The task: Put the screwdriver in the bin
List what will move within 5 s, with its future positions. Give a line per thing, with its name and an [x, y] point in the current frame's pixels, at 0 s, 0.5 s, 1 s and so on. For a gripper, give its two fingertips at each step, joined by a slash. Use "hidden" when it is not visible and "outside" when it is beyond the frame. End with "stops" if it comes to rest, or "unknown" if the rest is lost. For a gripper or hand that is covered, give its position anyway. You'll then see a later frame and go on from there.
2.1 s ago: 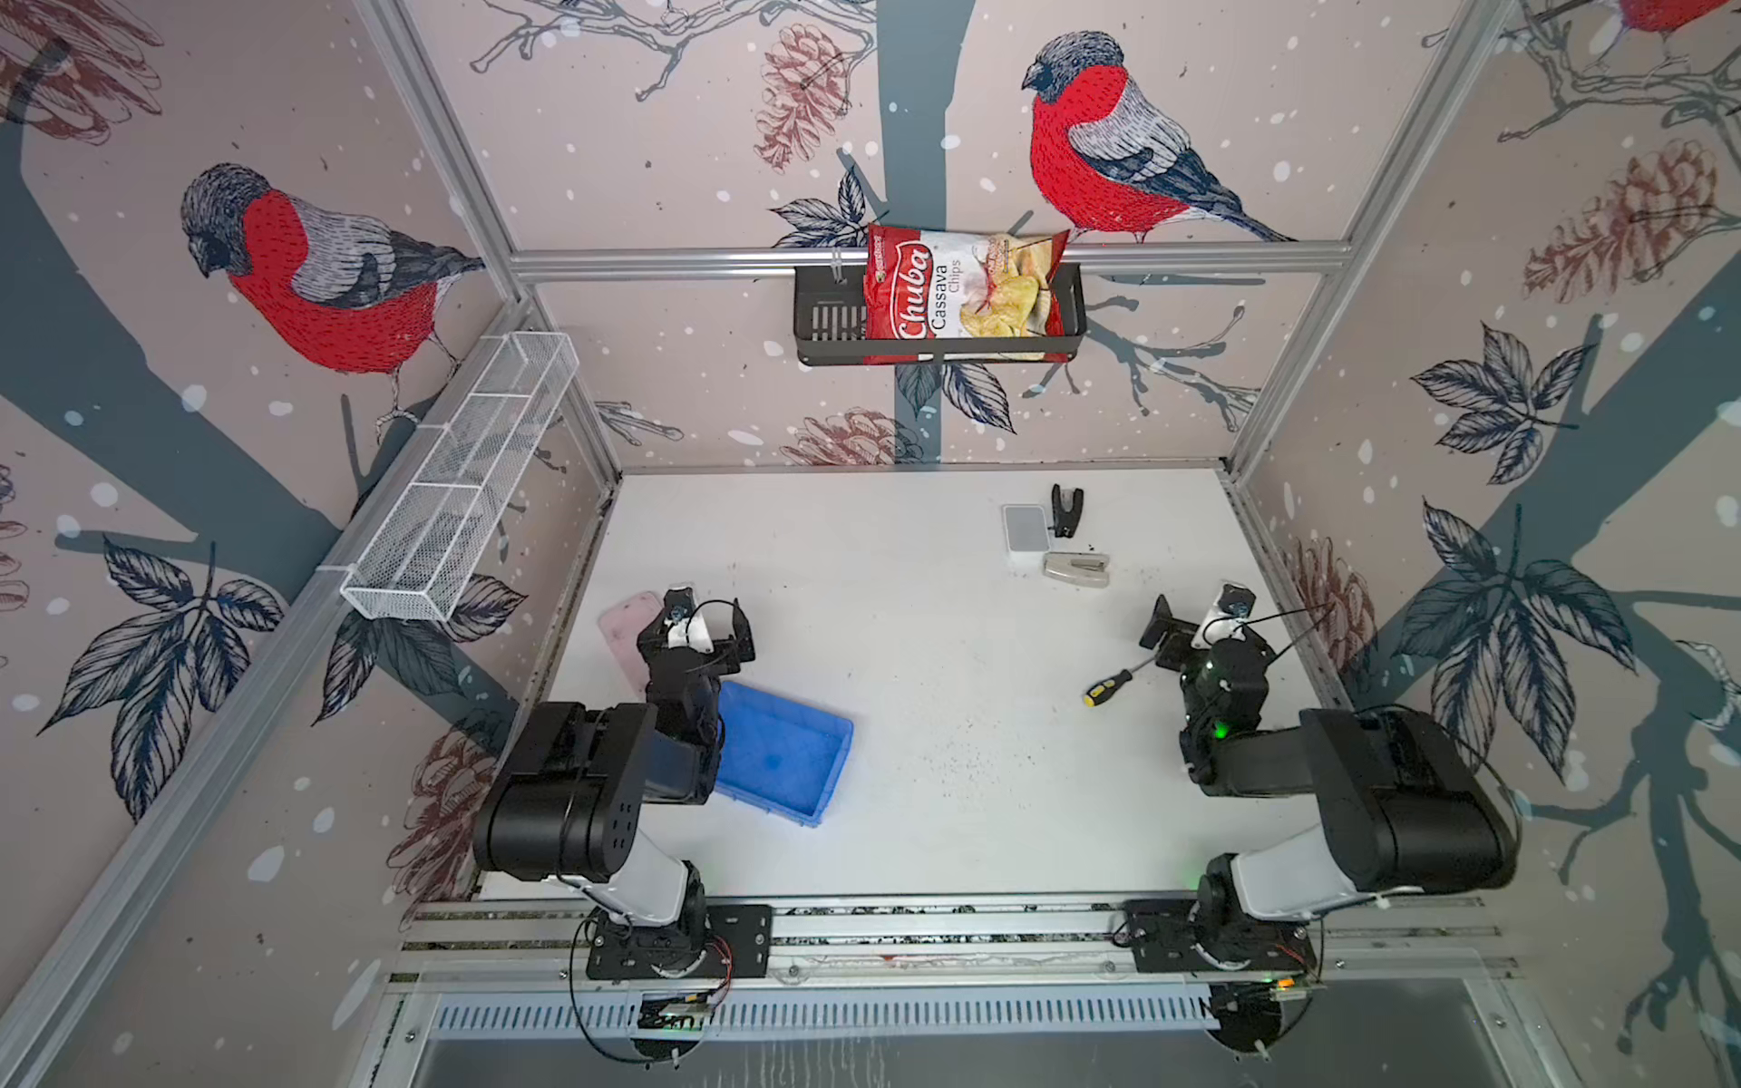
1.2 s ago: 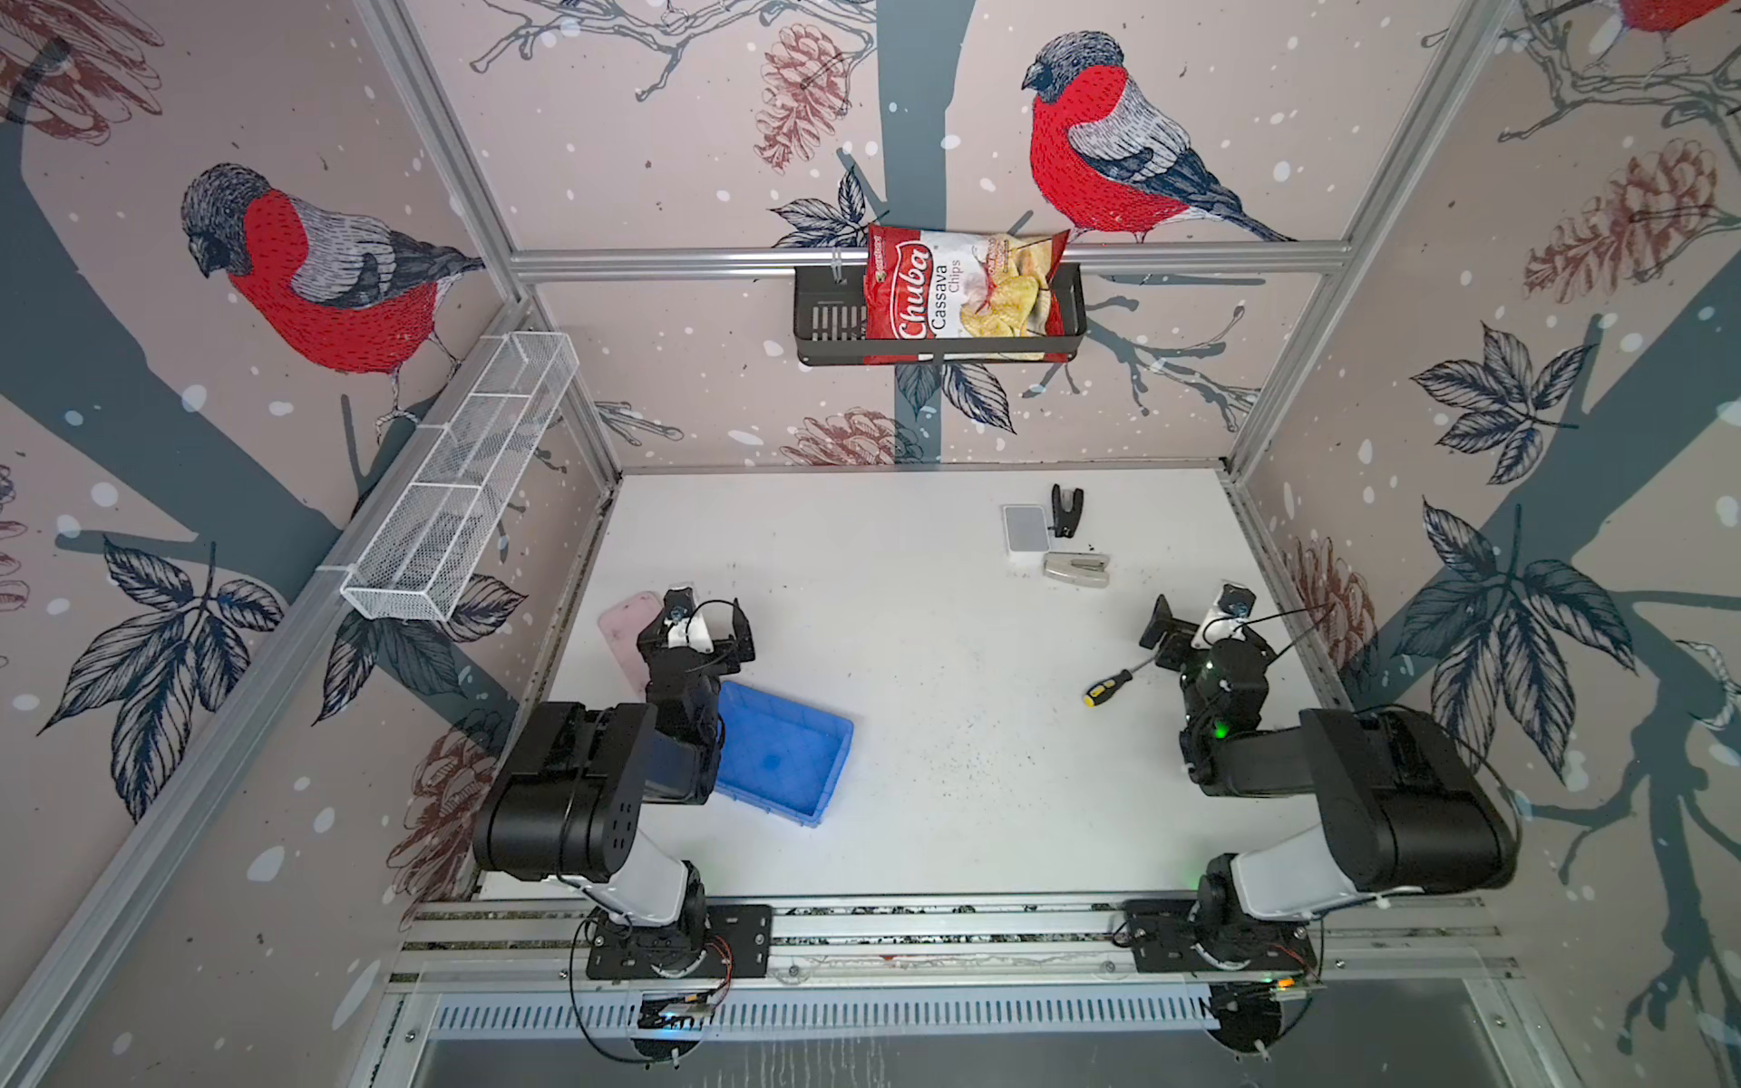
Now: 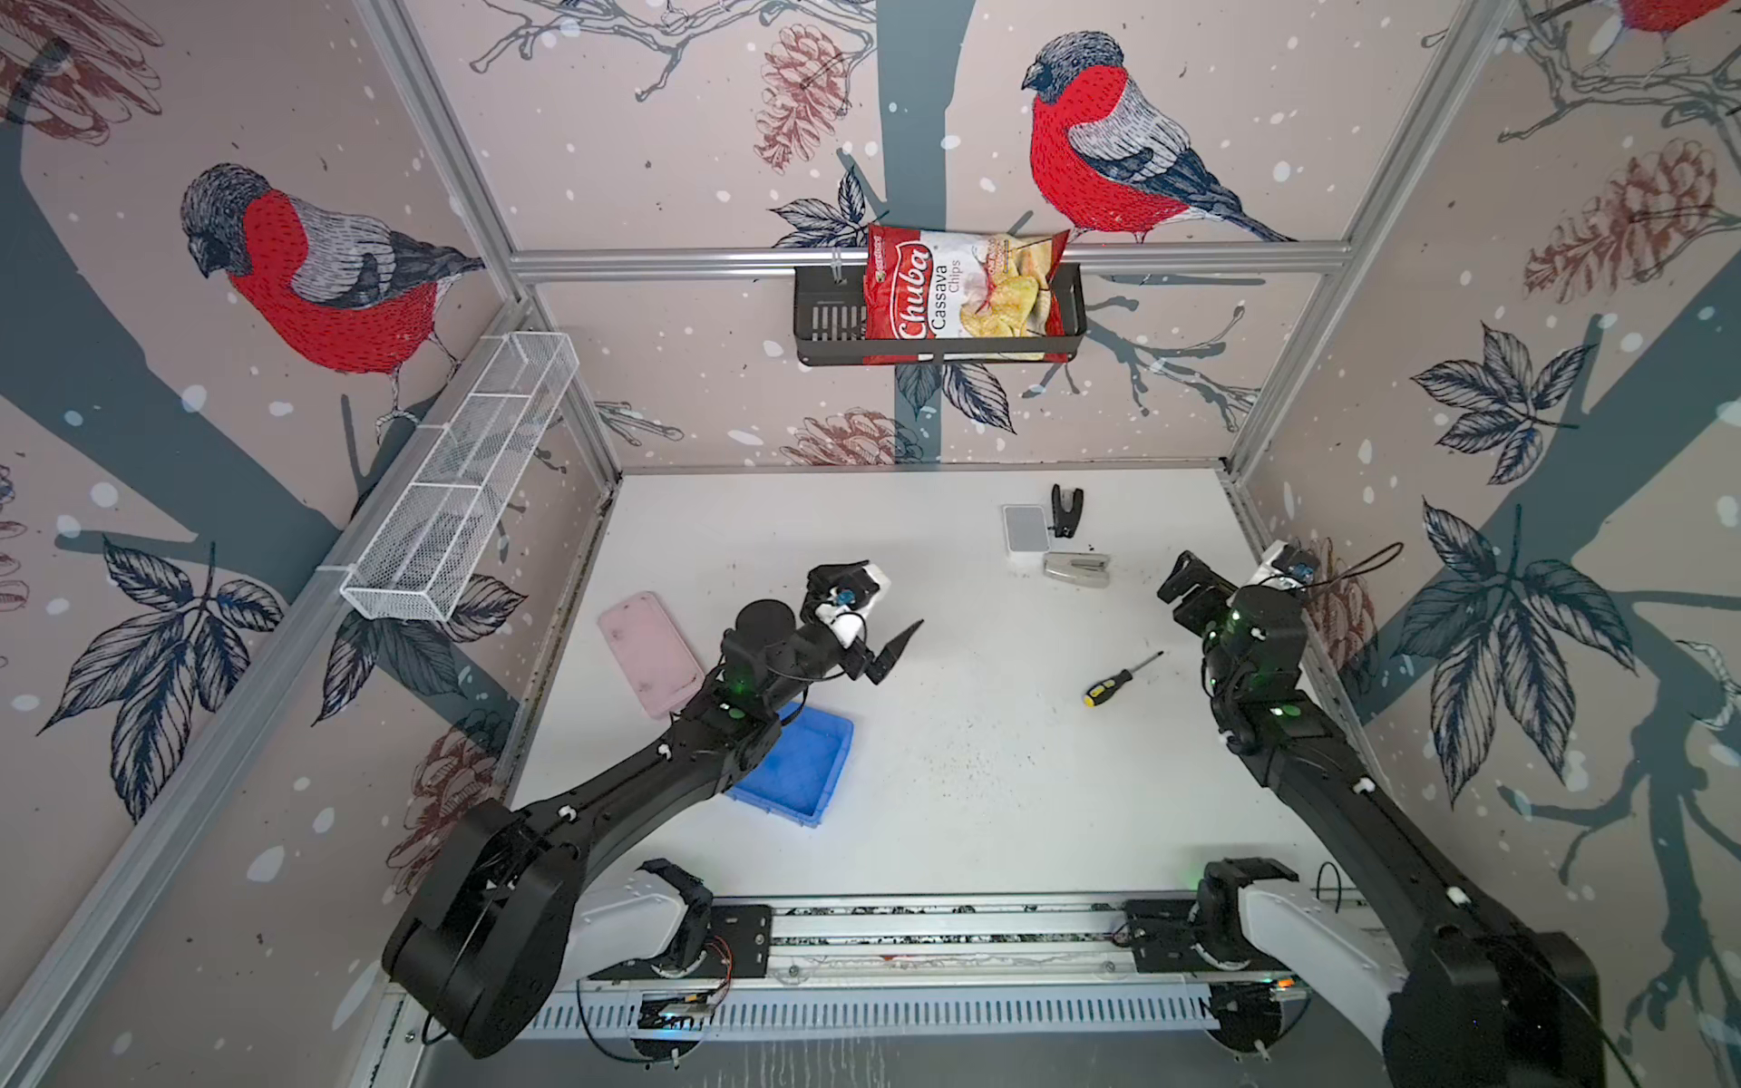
black and yellow screwdriver: [1121, 680] [1121, 680] [1121, 680] [1120, 680] [1118, 678] [1121, 675] [1102, 630] [1055, 588] [979, 583] [955, 590] [952, 598]
left gripper: [868, 563]/[922, 620] [952, 619]/[984, 689] [963, 634]/[993, 705] [963, 637]/[992, 708] [961, 639]/[988, 710] [959, 636]/[987, 707] [930, 592]/[975, 654] [907, 559]/[959, 599] [911, 563]/[948, 567] [933, 563]/[947, 566] [939, 568]/[947, 571]
right gripper: [1183, 552]/[1240, 588] [1116, 597]/[1156, 638] [1098, 627]/[1146, 680] [1105, 645]/[1149, 691] [1107, 659]/[1141, 691] [1118, 670]/[1131, 680] [1098, 629]/[1110, 637] [1049, 587]/[1062, 596] [973, 580]/[984, 591] [947, 588]/[958, 598] [941, 596]/[955, 607]

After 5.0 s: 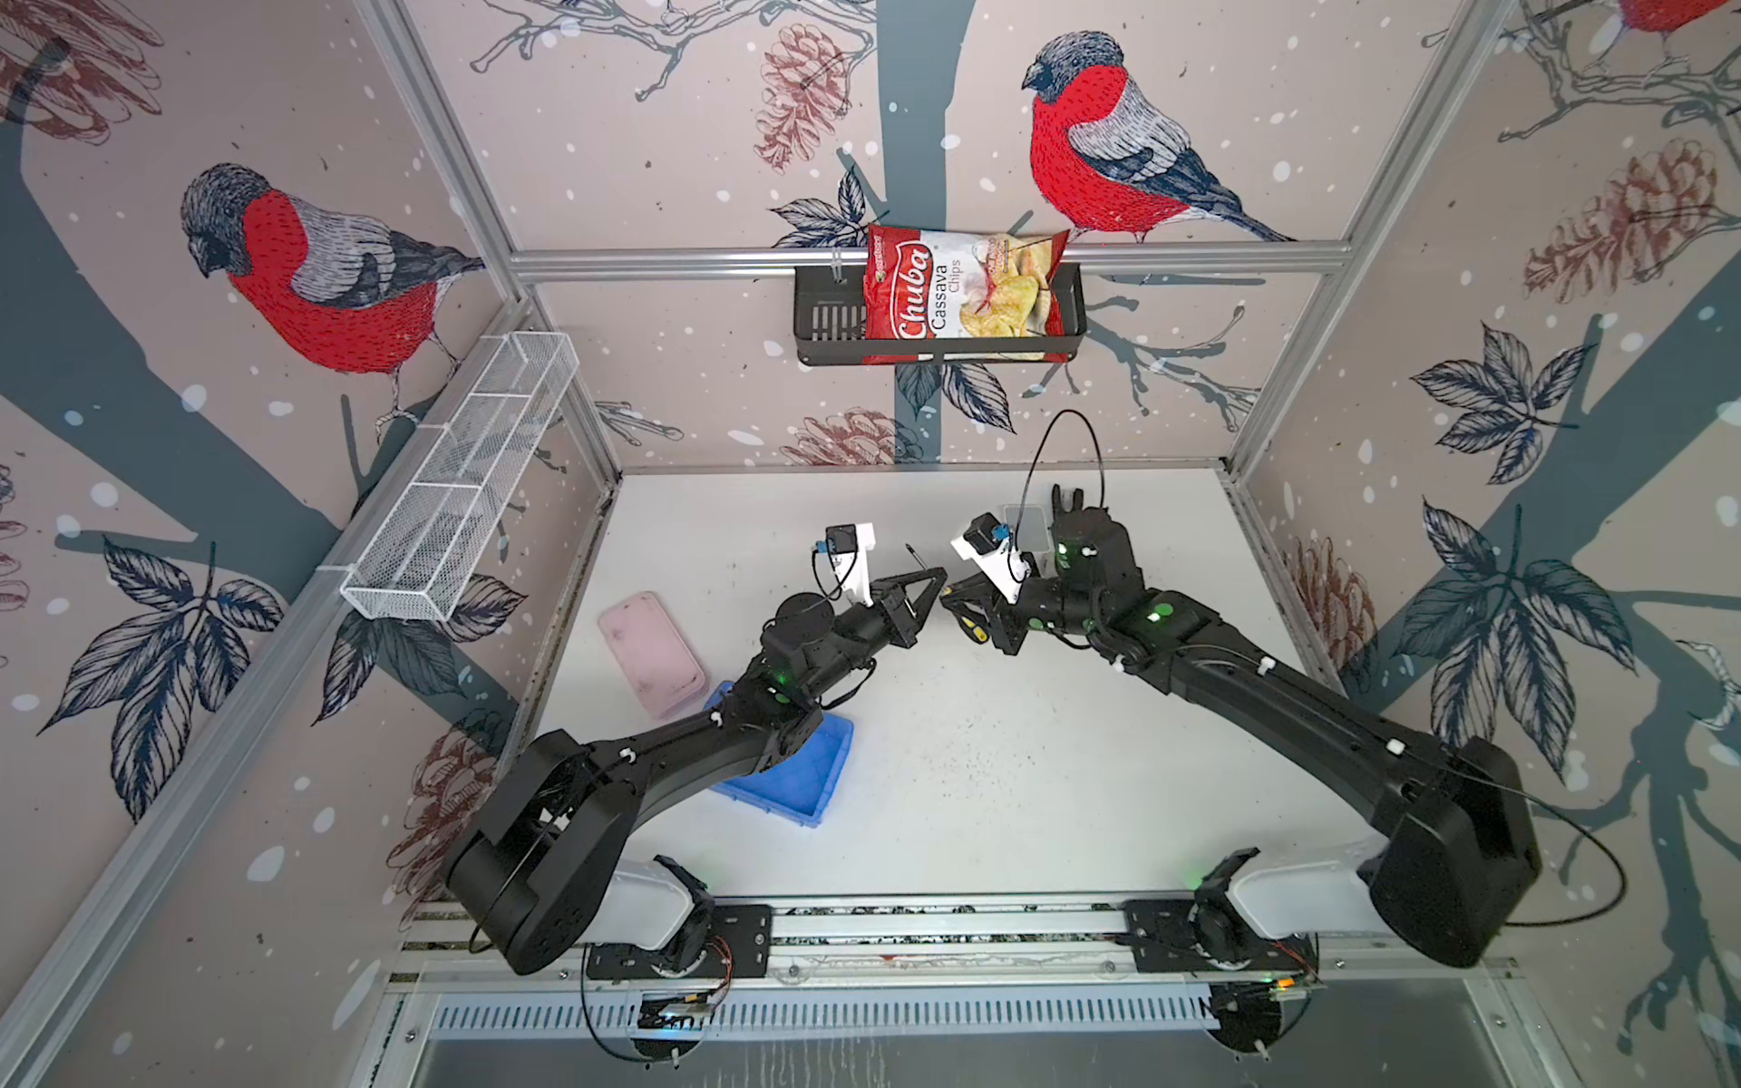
black and yellow screwdriver: [952, 598] [933, 598] [862, 615] [809, 658] [776, 700] [770, 738] stops
left gripper: [939, 568]/[947, 571] [922, 571]/[927, 574] [846, 588]/[851, 590] [787, 635]/[795, 641] [754, 681]/[762, 689] [748, 722]/[751, 730] [759, 735]/[751, 749] [769, 714]/[750, 753] [778, 654]/[774, 702] [747, 601]/[796, 627] [678, 615]/[758, 610]
right gripper: [941, 596]/[955, 607] [928, 609]/[941, 601] [909, 637]/[968, 672] [885, 669]/[952, 699] [864, 707]/[935, 728] [861, 727]/[933, 746] [868, 732]/[942, 751] [877, 716]/[948, 738] [914, 652]/[975, 686] [1020, 575]/[1073, 614] [1131, 569]/[1191, 589]

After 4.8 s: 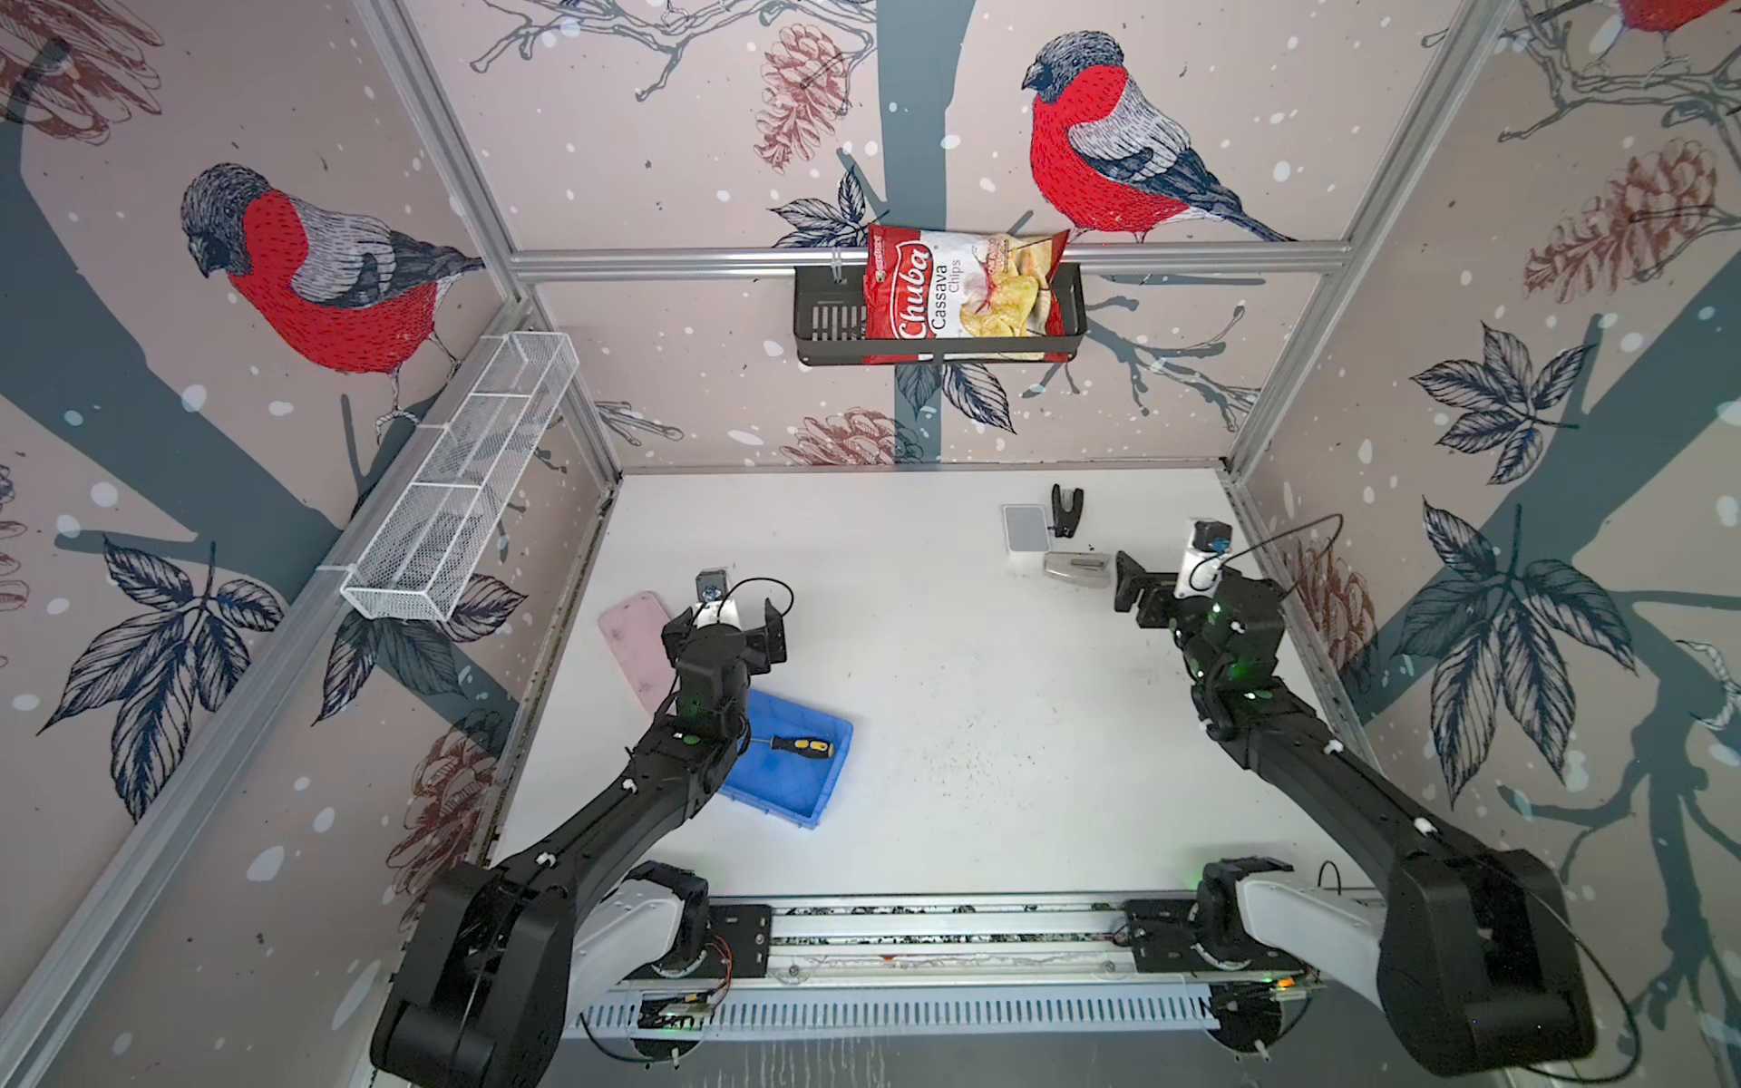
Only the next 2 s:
left gripper: [688, 604]/[770, 601] [663, 631]/[740, 624] [665, 615]/[741, 607] stops
right gripper: [1118, 552]/[1175, 577] [1150, 593]/[1214, 608] stops

